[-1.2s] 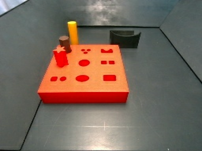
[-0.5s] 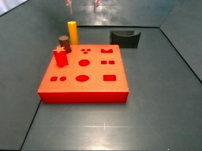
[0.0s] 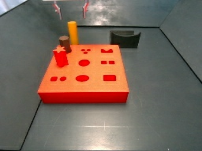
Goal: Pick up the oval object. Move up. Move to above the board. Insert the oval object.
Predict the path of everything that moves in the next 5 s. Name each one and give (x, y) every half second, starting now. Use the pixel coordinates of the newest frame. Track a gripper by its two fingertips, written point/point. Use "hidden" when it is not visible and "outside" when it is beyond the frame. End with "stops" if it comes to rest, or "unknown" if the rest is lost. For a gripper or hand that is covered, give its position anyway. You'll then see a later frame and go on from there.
yellow oval peg: (73, 35) (73, 35) (73, 35) (73, 35) (73, 35) (73, 34) (71, 30) (67, 19) (62, 8) (59, 3) hidden
gripper: (84, 18)/(64, 19) (83, 23)/(64, 24) (83, 30)/(64, 31) (82, 30)/(63, 31) (77, 31)/(68, 31) (76, 31)/(68, 31) (77, 26)/(68, 27) (74, 16)/(64, 16) (67, 1)/(57, 0) outside outside

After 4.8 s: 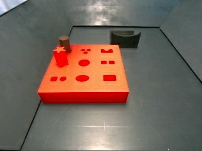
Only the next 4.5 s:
yellow oval peg: hidden hidden hidden hidden (87, 10) (86, 30) (81, 48) (79, 58) (79, 60) (79, 63)
gripper: outside outside outside outside outside (96, 26)/(80, 25) (88, 48)/(72, 47) (88, 55)/(73, 54) (88, 58)/(73, 58) (88, 62)/(73, 62)

